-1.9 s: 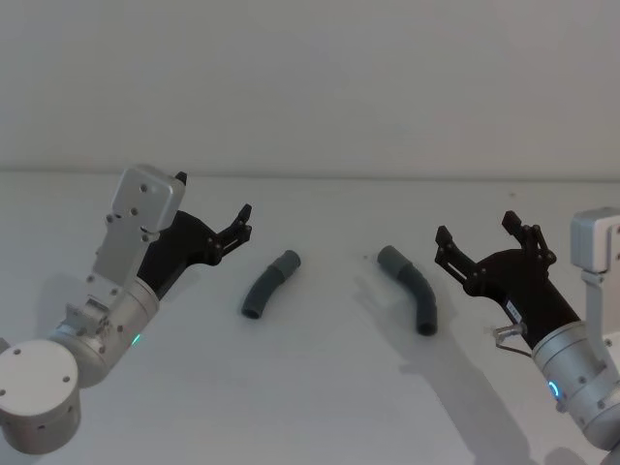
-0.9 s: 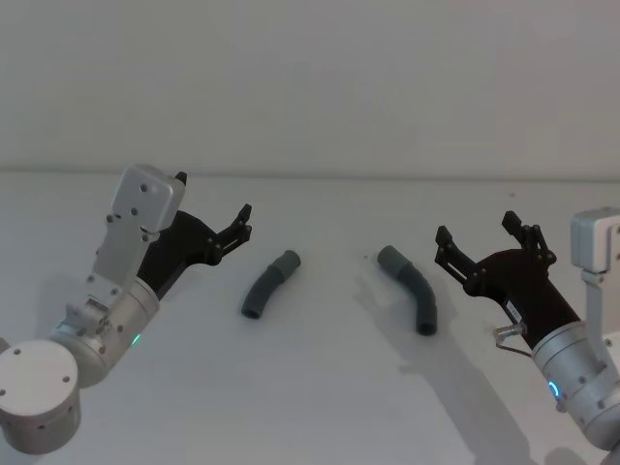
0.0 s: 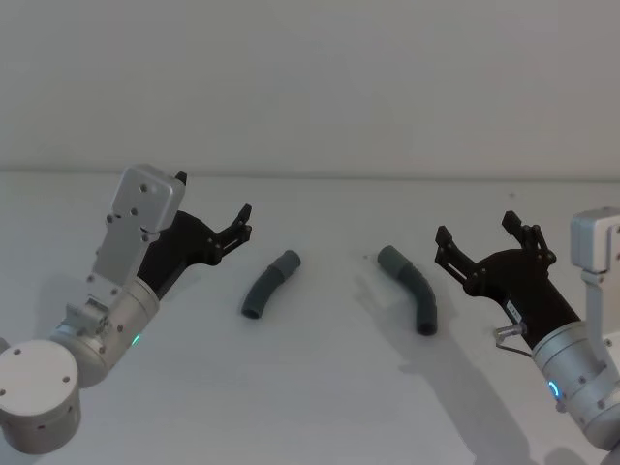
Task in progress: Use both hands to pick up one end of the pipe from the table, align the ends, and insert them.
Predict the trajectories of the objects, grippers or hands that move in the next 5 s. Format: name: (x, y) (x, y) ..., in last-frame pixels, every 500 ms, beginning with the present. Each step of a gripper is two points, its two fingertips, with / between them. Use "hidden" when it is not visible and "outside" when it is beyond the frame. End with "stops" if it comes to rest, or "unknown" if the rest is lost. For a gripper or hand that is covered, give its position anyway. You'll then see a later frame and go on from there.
robot's left gripper: (186, 176)/(247, 210) (186, 176)/(247, 210) (186, 176)/(247, 210) (186, 176)/(247, 210) (189, 179)/(249, 212) (207, 195)/(264, 229) (222, 217)/(274, 252) (228, 236)/(276, 273) (233, 239)/(279, 274) (237, 246)/(282, 282) (242, 243)/(284, 279)

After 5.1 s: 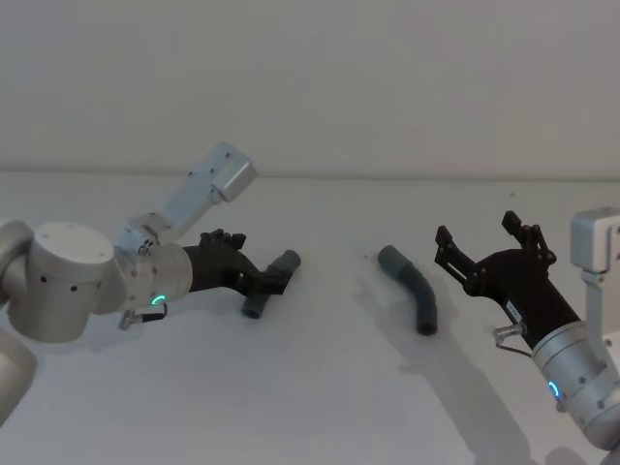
robot's left gripper: (245, 240)/(287, 277) (254, 243)/(295, 279) (254, 251)/(294, 288) (263, 251)/(301, 290) (269, 253)/(307, 291) (270, 258)/(309, 293) (267, 264)/(307, 297) (271, 269)/(302, 295) (272, 271)/(299, 293) (273, 273)/(297, 292) (275, 275)/(294, 291)

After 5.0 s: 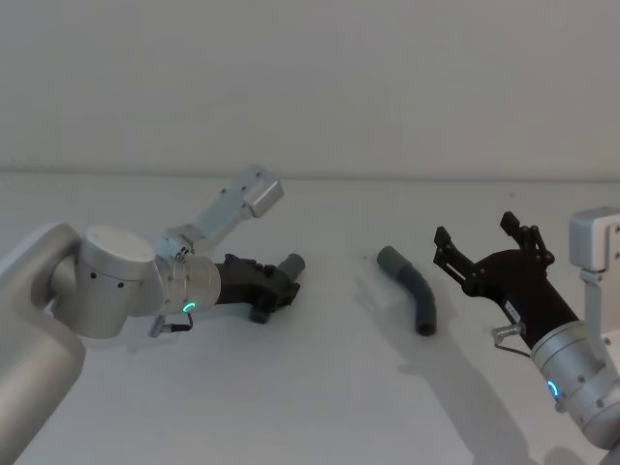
robot's right gripper: (441, 228)/(506, 213) (416, 244)/(476, 225) (390, 268)/(445, 244) (386, 278)/(439, 256) (377, 289)/(428, 268) (372, 295)/(422, 273) (373, 294)/(422, 273) (372, 291)/(421, 270) (372, 288)/(421, 268) (373, 280)/(424, 262) (379, 284)/(430, 265)

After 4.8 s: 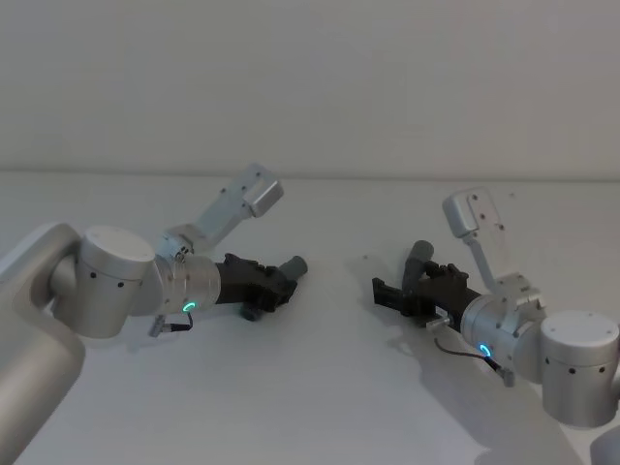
gray hose with white connector: (275, 283) (275, 283) (275, 283) (275, 283) (275, 283) (275, 283) (276, 278) (277, 265) (277, 263) (277, 282) (276, 310)
gray hose with open socket: (416, 280) (416, 280) (416, 280) (412, 278) (410, 279) (423, 267) (439, 256) (446, 258) (449, 277) (452, 315) (453, 348)
robot's left gripper: (277, 277)/(291, 289) (277, 277)/(291, 289) (277, 277)/(291, 289) (277, 277)/(291, 289) (277, 277)/(291, 289) (277, 276)/(291, 288) (276, 275)/(291, 287) (280, 255)/(292, 270) (283, 248)/(293, 267) (284, 271)/(291, 292) (286, 303)/(288, 325)
robot's right gripper: (375, 281)/(426, 262) (382, 286)/(433, 267) (392, 284)/(426, 271) (404, 281)/(417, 277) (407, 281)/(416, 278) (416, 276)/(424, 273) (443, 247)/(450, 243) (450, 249)/(456, 243) (448, 276)/(453, 267) (454, 318)/(456, 307) (457, 353)/(457, 341)

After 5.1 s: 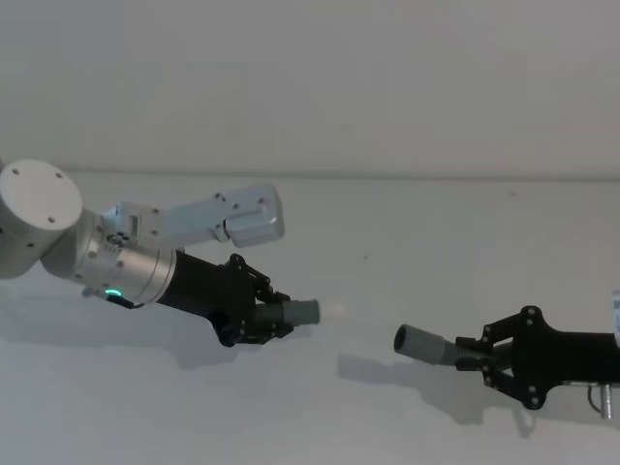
gray hose with white connector: (276, 315) (275, 319) (277, 320) (283, 322) (287, 323) (292, 325) (296, 327) (299, 328) (303, 328) (308, 329) (309, 333)
gray hose with open socket: (452, 353) (445, 356) (436, 355) stops
robot's left gripper: (286, 307)/(287, 330) (285, 311)/(284, 335) (287, 312)/(285, 337) (293, 315)/(291, 340) (299, 317)/(296, 341) (303, 319)/(300, 344) (309, 321)/(306, 345) (311, 321)/(309, 345) (318, 323)/(315, 347) (323, 323)/(320, 348) (325, 327)/(322, 351)
robot's right gripper: (456, 357)/(456, 344) (448, 360)/(448, 348) (439, 359)/(439, 347) (435, 356)/(435, 345) stops

